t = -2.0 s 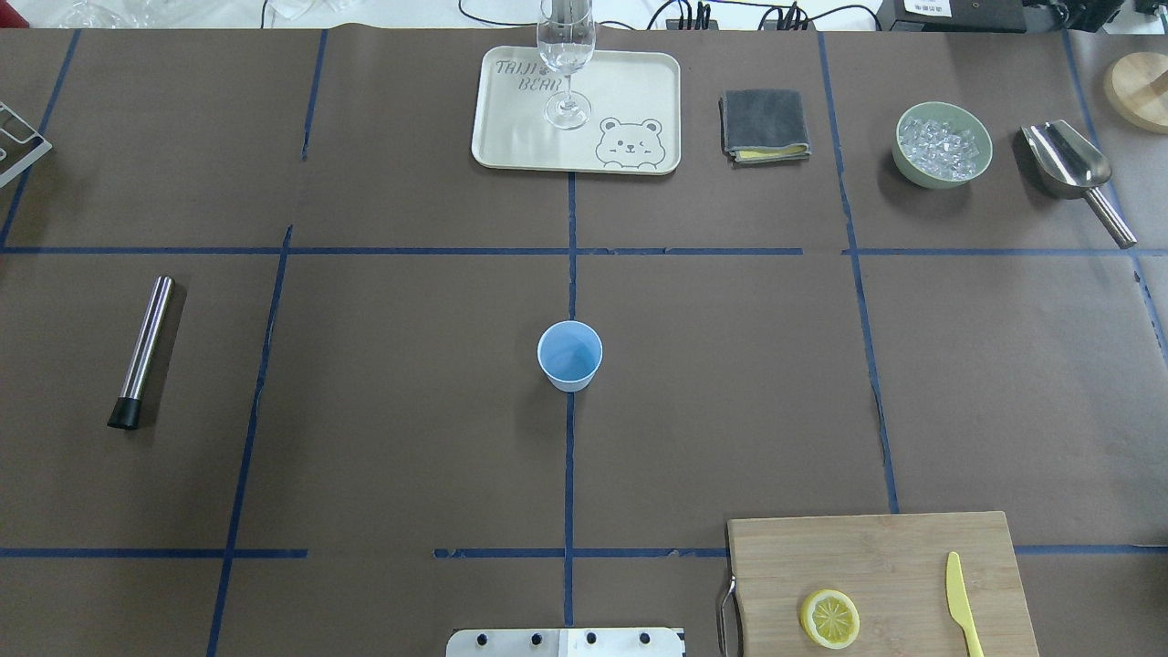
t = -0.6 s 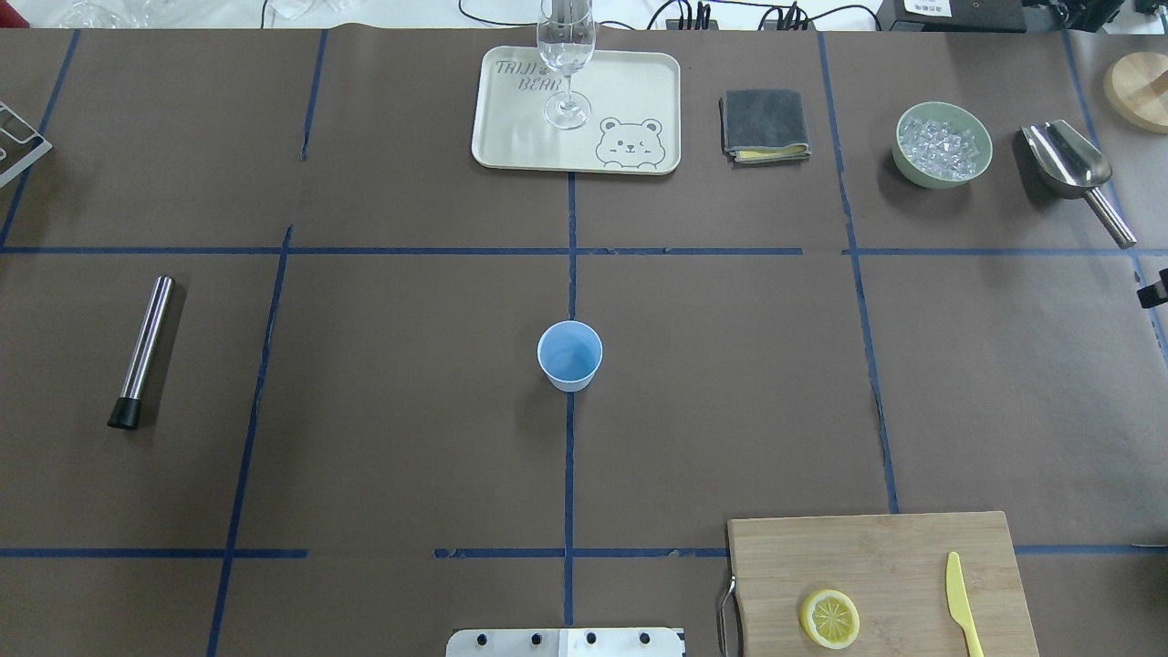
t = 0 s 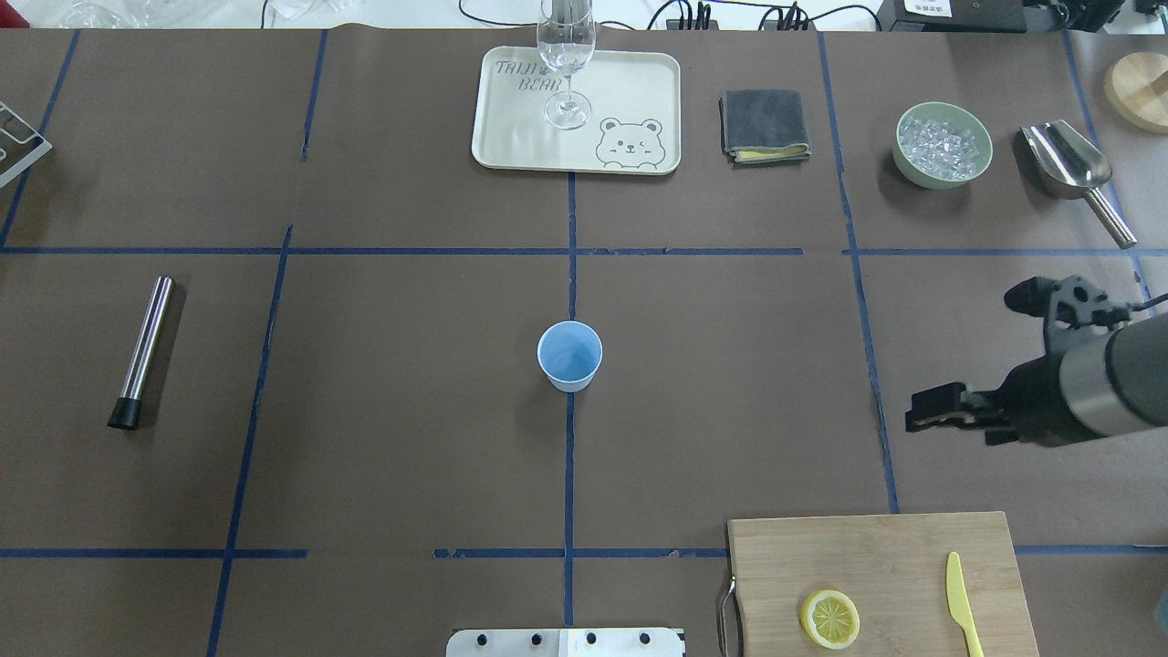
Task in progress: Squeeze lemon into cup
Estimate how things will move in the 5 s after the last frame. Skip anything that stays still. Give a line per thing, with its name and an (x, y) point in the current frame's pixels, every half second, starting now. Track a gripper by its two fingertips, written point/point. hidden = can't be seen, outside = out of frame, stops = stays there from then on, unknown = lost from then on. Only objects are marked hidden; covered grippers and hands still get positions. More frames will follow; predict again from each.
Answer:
lemon slice: (832, 619) (832, 619) (832, 619) (832, 619) (832, 619) (832, 619) (832, 619) (831, 617) (825, 603) (762, 520) (664, 416)
robot's right gripper: (909, 425)/(983, 437) (798, 542)/(873, 559) (788, 575)/(864, 594) (790, 599)/(867, 616) (793, 606)/(865, 622) (802, 609)/(855, 621) (803, 608)/(854, 619) (801, 607)/(852, 619) (792, 595)/(833, 606) (747, 514)/(779, 527) (647, 402)/(677, 418)

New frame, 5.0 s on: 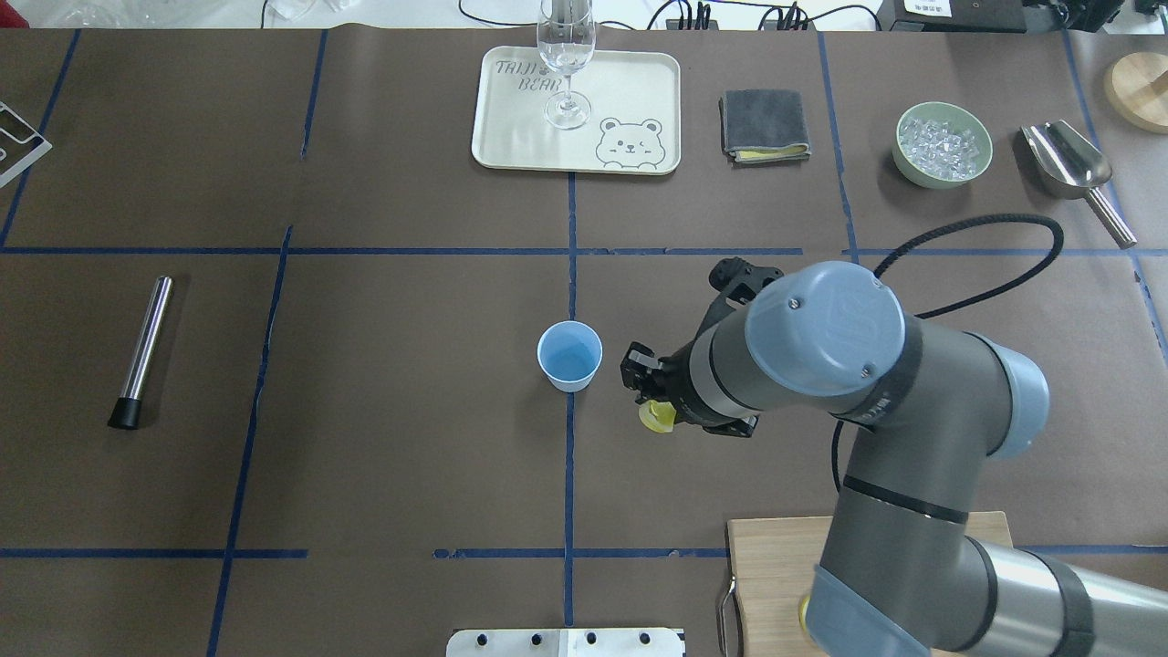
lemon slice: (659, 411) (628, 391) (598, 371) (572, 355) stops
robot's left gripper: outside outside outside outside outside outside outside outside outside/(33, 301) (88, 308)/(153, 314) (118, 312)/(179, 319)
robot's right gripper: (642, 396)/(672, 413) (568, 337)/(600, 356) (557, 332)/(592, 352) (558, 343)/(594, 364) (556, 350)/(598, 374) (556, 347)/(603, 374) (563, 324)/(618, 357) (707, 301)/(779, 333) (859, 301)/(934, 316) (878, 306)/(953, 317) (876, 306)/(950, 316)

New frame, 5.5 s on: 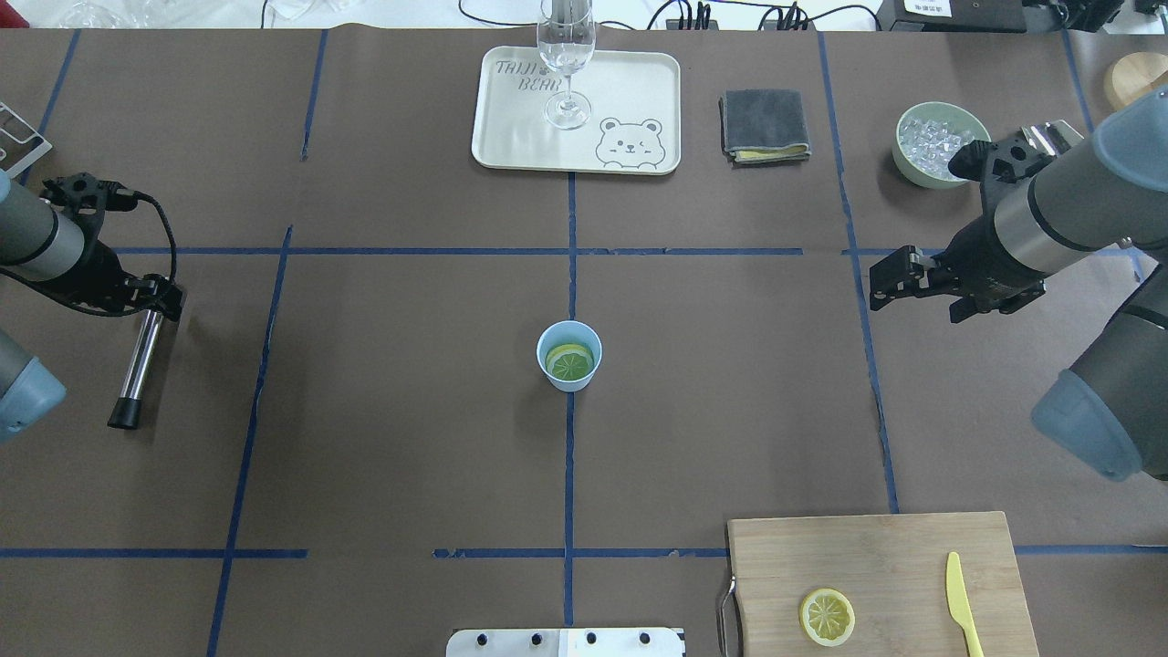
steel muddler with black tip: (142, 352) (157, 343) (171, 333) (259, 294) (386, 260) (477, 228) (535, 254) (556, 276) (564, 290) (572, 304) (575, 292)
robot's left gripper: (123, 314)/(180, 320) (139, 317)/(175, 320) (173, 302)/(192, 304) (267, 228)/(286, 232) (405, 210)/(425, 219) (484, 171)/(506, 183) (543, 209)/(565, 220) (559, 245)/(582, 254) (571, 252)/(594, 261) (568, 263)/(590, 272) (565, 277)/(587, 286)

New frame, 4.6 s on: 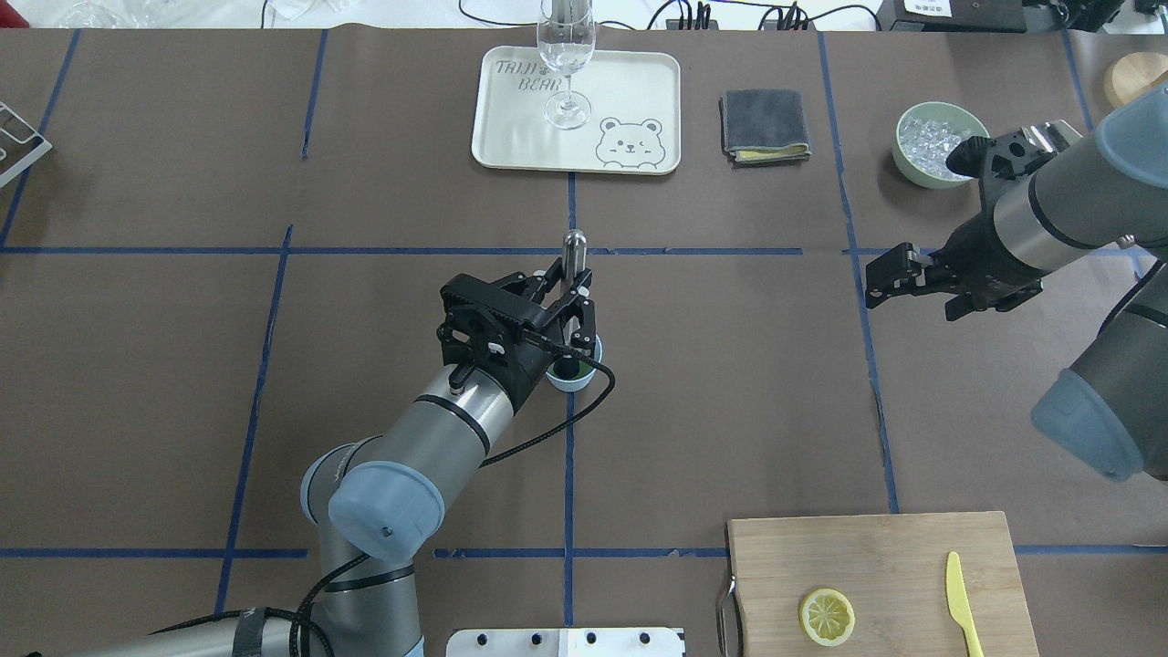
steel muddler with black tip: (573, 307) (576, 289) (578, 271) (574, 246) (519, 170) (358, 204) (191, 260) (122, 305) (132, 325) (149, 342) (157, 350)
robot's left gripper: (567, 267)/(589, 275) (565, 278)/(587, 287) (574, 267)/(596, 276) (570, 198)/(594, 210) (524, 122)/(547, 136) (386, 159)/(405, 171) (194, 203)/(214, 209) (123, 270)/(144, 271) (136, 295)/(157, 295) (155, 309)/(176, 311) (163, 316)/(183, 317)

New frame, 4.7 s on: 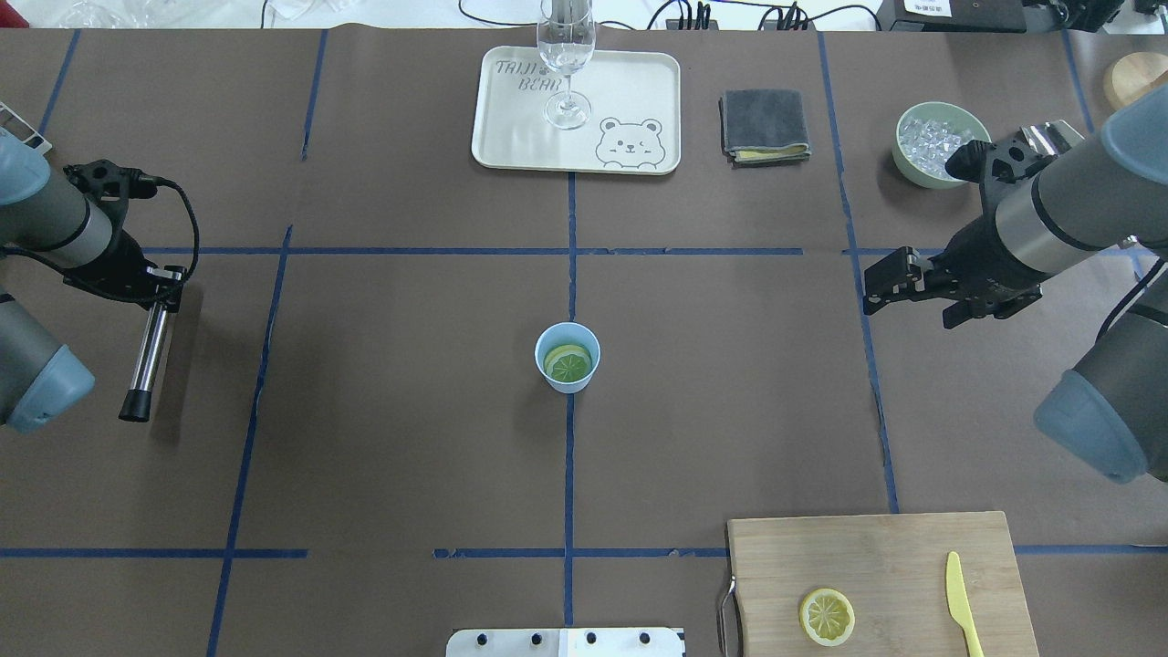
robot's left gripper: (157, 310)/(178, 312) (169, 322)/(188, 324) (155, 313)/(208, 318) (47, 210)/(118, 224) outside outside outside outside outside outside outside
robot's right gripper: (867, 309)/(941, 321) (867, 309)/(941, 321) (871, 308)/(945, 320) (928, 272)/(1002, 283) (1063, 237)/(1134, 239) outside outside outside stops

